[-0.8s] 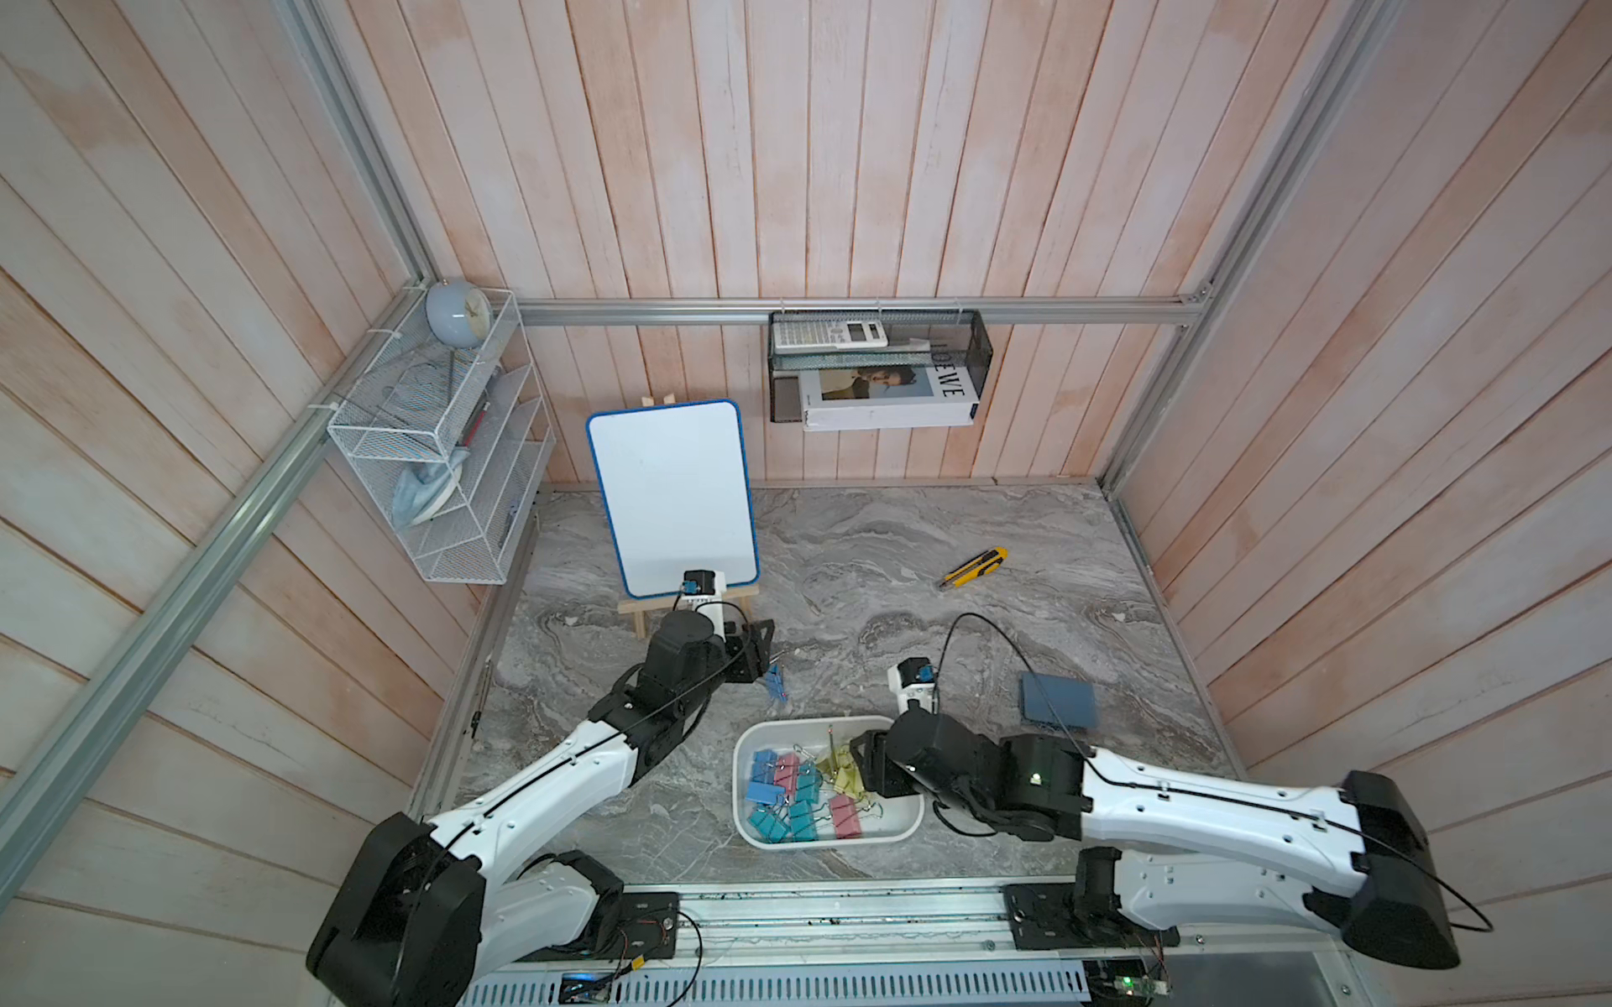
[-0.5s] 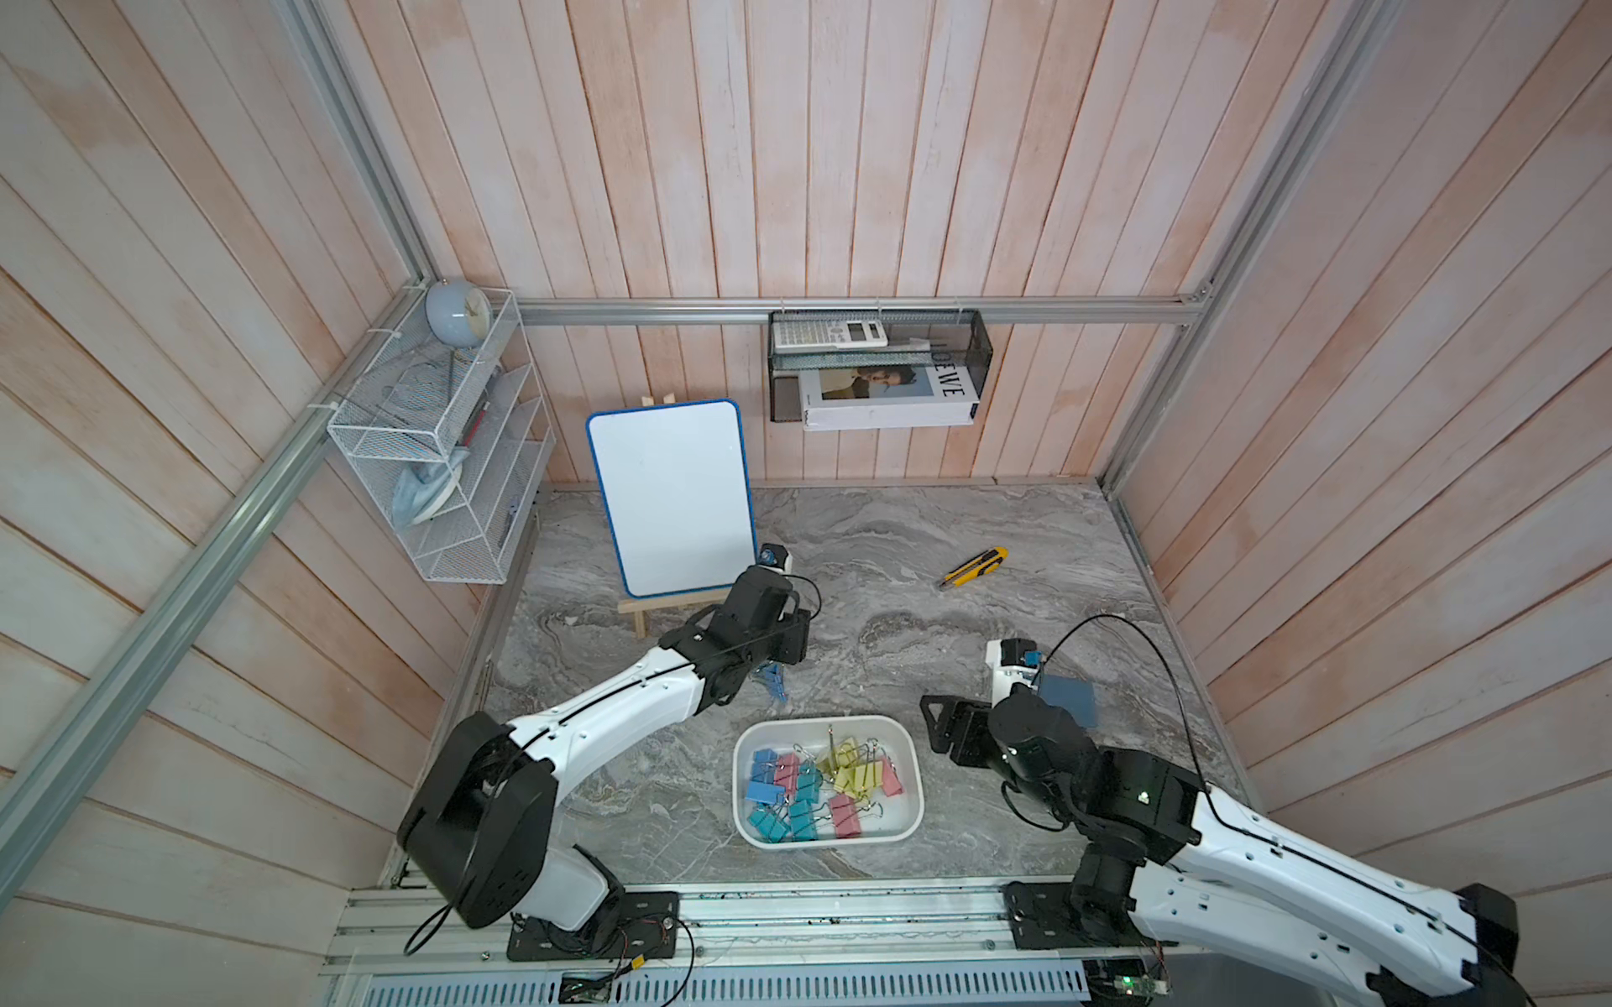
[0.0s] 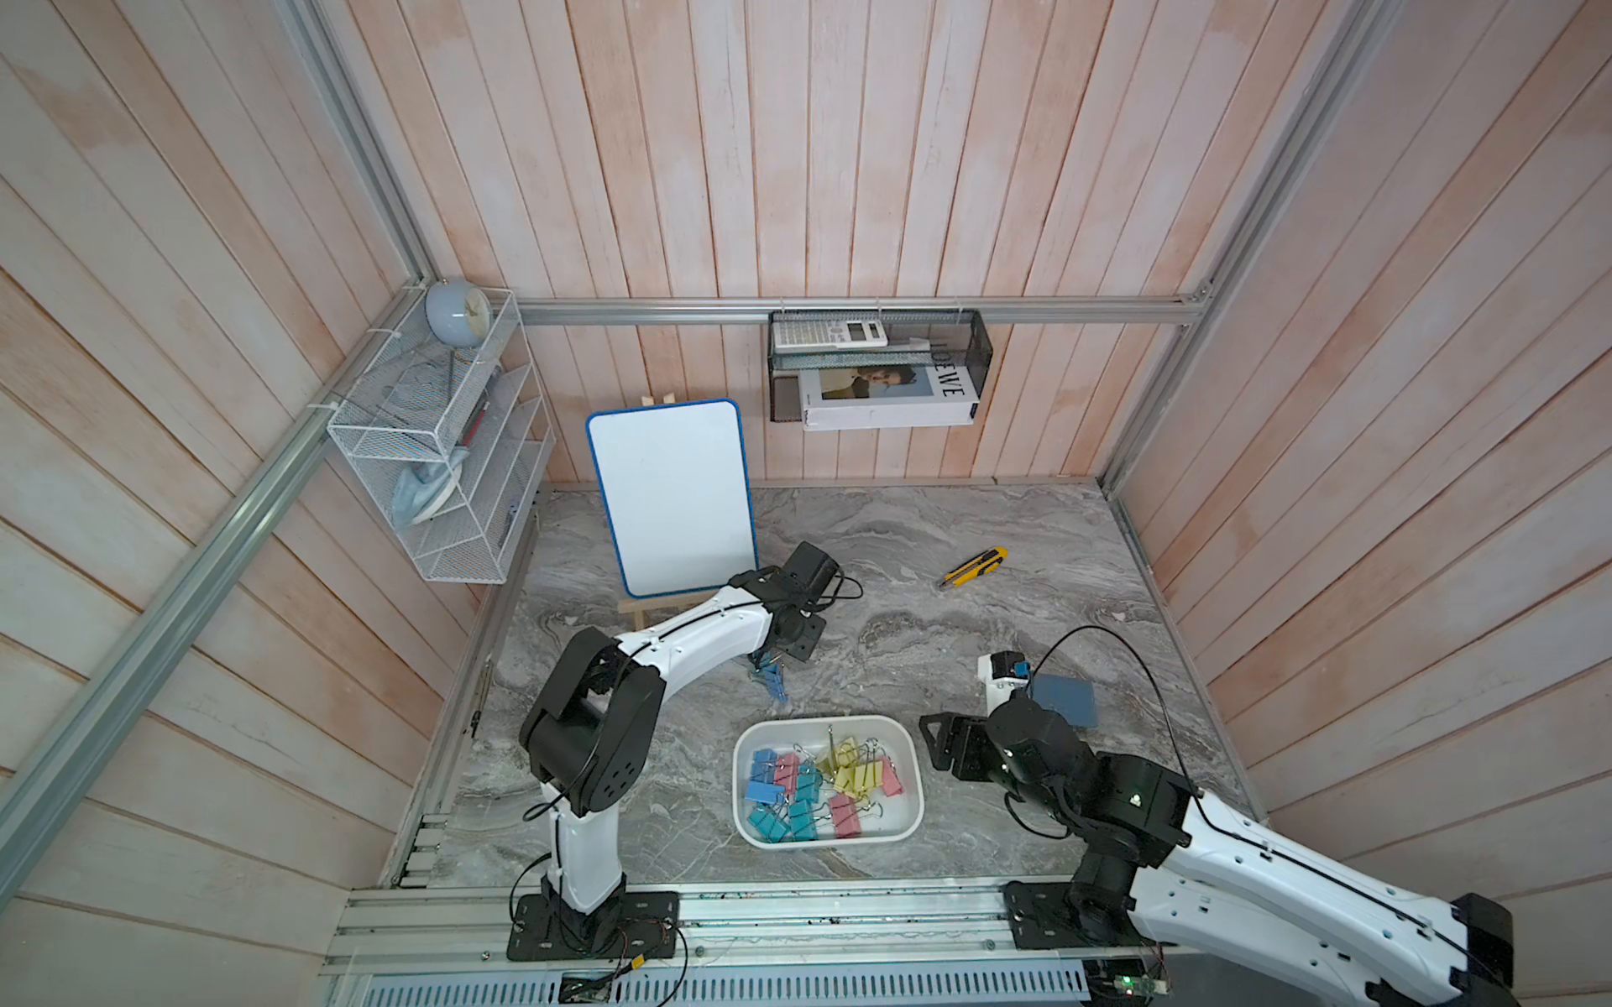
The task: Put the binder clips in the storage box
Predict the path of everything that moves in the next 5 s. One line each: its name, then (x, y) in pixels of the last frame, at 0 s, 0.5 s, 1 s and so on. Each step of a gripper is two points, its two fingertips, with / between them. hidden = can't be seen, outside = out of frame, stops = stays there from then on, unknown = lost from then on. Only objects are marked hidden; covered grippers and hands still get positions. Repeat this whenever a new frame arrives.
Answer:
blue binder clip: (771, 677) (771, 677) (771, 675) hidden hidden hidden hidden (809, 775) stops
robot's left gripper: (774, 624)/(806, 640) (774, 641)/(795, 653) (787, 646)/(791, 649) (781, 637)/(783, 638) (797, 616)/(799, 617) (843, 729)/(845, 730) (822, 746)/(828, 750) (785, 670)/(815, 679) (769, 651)/(792, 655) (779, 665)/(819, 680) (770, 671)/(813, 691)
robot's right gripper: (921, 721)/(967, 725) (918, 725)/(963, 729) (920, 727)/(965, 733) (924, 723)/(969, 732) (941, 696)/(989, 723) (937, 690)/(979, 720) (932, 691)/(973, 722) stops

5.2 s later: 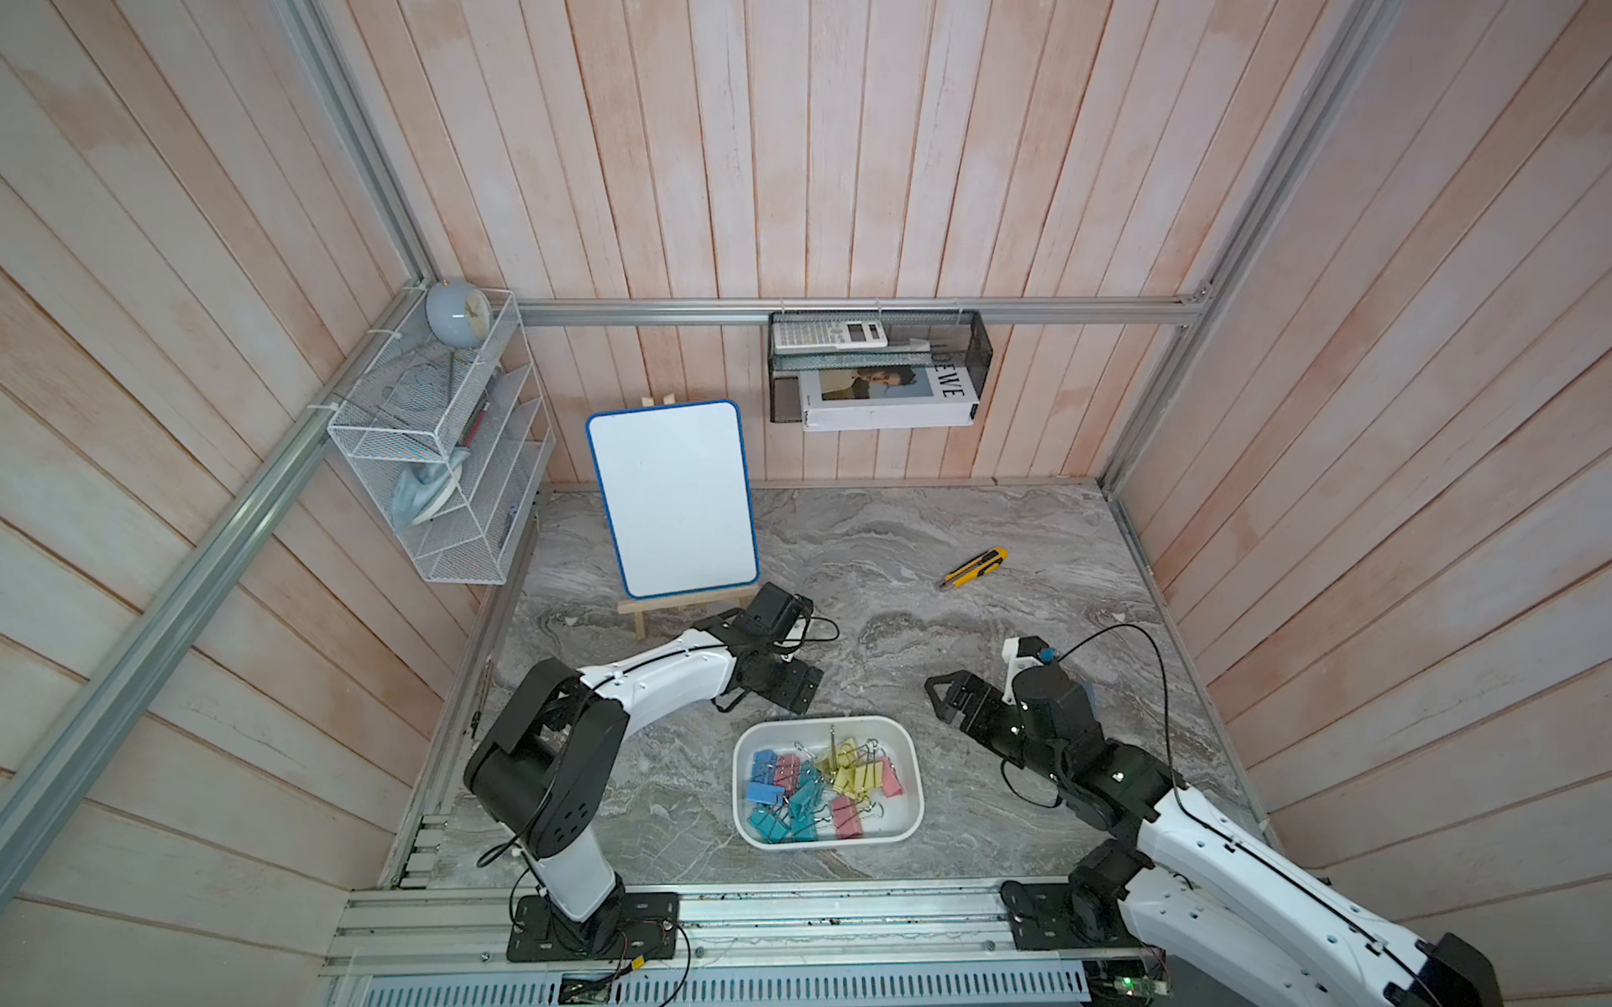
robot's left gripper: (766, 671)/(813, 695) (766, 679)/(804, 698) (769, 678)/(789, 686) (779, 650)/(799, 656) (794, 739)/(813, 751) (793, 744)/(825, 758) (755, 698)/(812, 719) (705, 668)/(767, 671) (577, 650)/(643, 634) (577, 624)/(638, 613) (573, 618)/(634, 604)
robot's right gripper: (928, 682)/(971, 710) (929, 685)/(972, 713) (929, 685)/(972, 713) (932, 684)/(975, 713) (935, 683)/(978, 713) (932, 684)/(975, 714) (945, 669)/(993, 697) (933, 679)/(980, 698) (1064, 643)/(1133, 669) (1030, 630)/(1094, 643) (1035, 615)/(1099, 630)

